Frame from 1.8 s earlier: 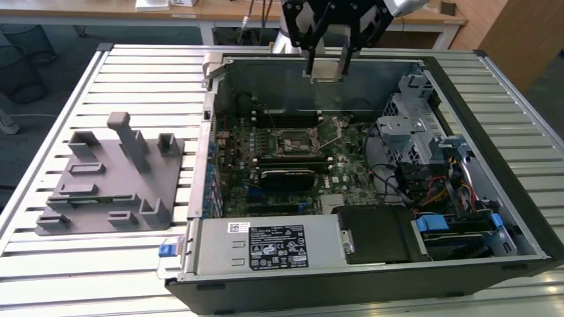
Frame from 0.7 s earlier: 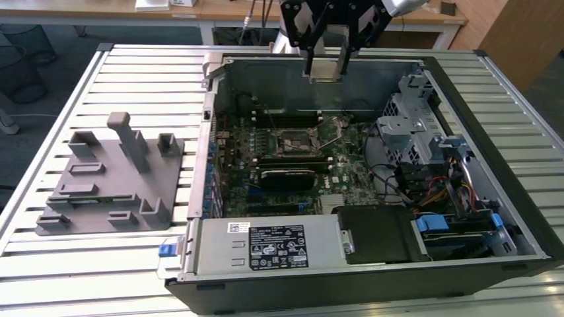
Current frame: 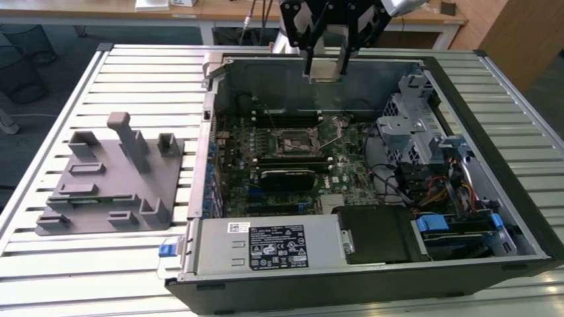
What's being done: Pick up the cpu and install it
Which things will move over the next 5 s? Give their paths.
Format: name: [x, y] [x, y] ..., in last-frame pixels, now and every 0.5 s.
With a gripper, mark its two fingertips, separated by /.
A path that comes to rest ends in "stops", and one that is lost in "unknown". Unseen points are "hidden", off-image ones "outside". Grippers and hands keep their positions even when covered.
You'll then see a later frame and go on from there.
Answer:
square silver CPU: [323, 70] [323, 70] [322, 69] [321, 67] [319, 66] [316, 65] [314, 65] stops
gripper: [336, 78]/[307, 78] [336, 78]/[307, 78] [335, 76]/[306, 76] [334, 73]/[305, 74] [331, 73]/[303, 73] [328, 72]/[300, 72] [326, 72]/[298, 72] stops

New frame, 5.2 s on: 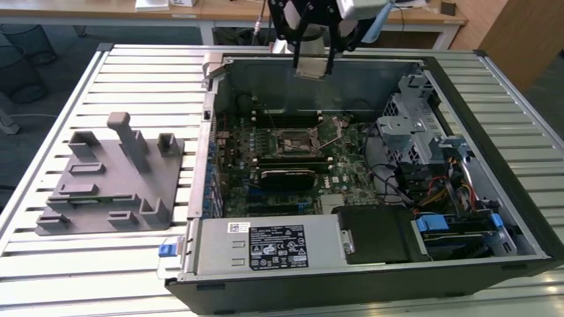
square silver CPU: [311, 68] [311, 69] [311, 70] [310, 71] [310, 73] [310, 74] [309, 76] stops
gripper: [324, 77]/[297, 72] [324, 79]/[298, 73] [324, 81]/[298, 73] [324, 83]/[299, 74] [323, 85]/[300, 75] [323, 87]/[300, 76] [322, 89]/[301, 76] [322, 90]/[302, 77] stops

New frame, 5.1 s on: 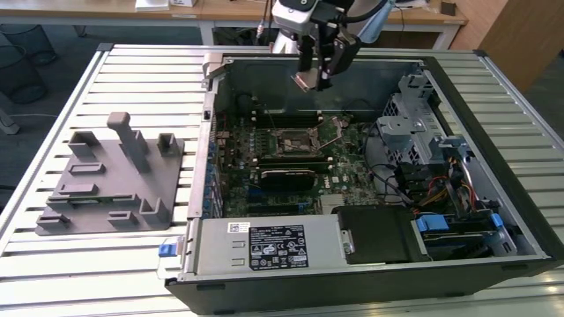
square silver CPU: [308, 79] [308, 80] [308, 80] [308, 81] [308, 81] [307, 83] [306, 85] [306, 88] [305, 91] [305, 94] [305, 97]
gripper: [320, 94]/[305, 79] [319, 95]/[306, 79] [318, 96]/[306, 80] [317, 97]/[307, 80] [316, 98]/[308, 81] [316, 99]/[308, 82] [315, 101]/[307, 85] [313, 104]/[307, 87] [312, 107]/[306, 90] [312, 111]/[306, 94] [311, 114]/[306, 97]

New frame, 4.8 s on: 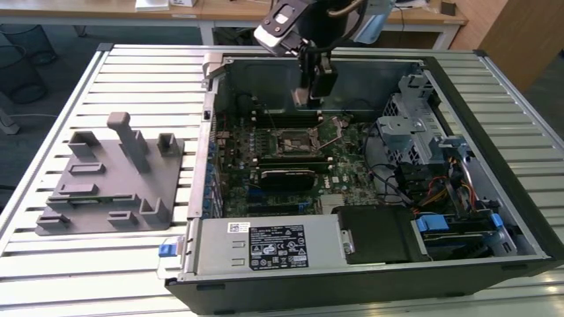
square silver CPU: [305, 96] [304, 99] [304, 103] [303, 106] [302, 107] [301, 109] [301, 112] [300, 115] [300, 117] [299, 119] [298, 122]
gripper: [311, 113]/[306, 96] [311, 116]/[305, 99] [311, 118]/[305, 102] [310, 122]/[304, 105] [309, 123]/[304, 107] [308, 125]/[303, 109] [307, 129]/[303, 112] [307, 131]/[302, 115] [307, 132]/[302, 116] [305, 135]/[301, 119] [304, 137]/[300, 121]

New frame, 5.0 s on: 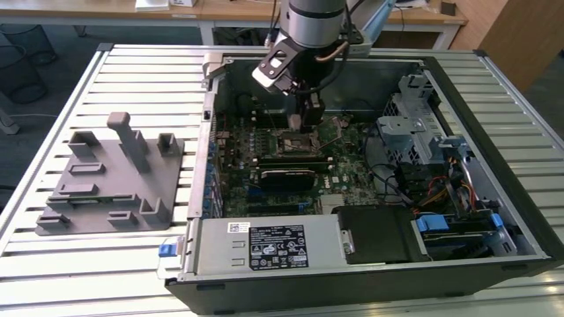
square silver CPU: [298, 122] [297, 123] [296, 124] [295, 126] [295, 128] [294, 130] [294, 131] stops
gripper: [304, 137]/[300, 121] [304, 138]/[299, 123] [303, 139]/[299, 123] [301, 141]/[297, 125] [301, 143]/[297, 127] [300, 144]/[296, 128] [300, 146]/[296, 130] [300, 147]/[296, 132] stops

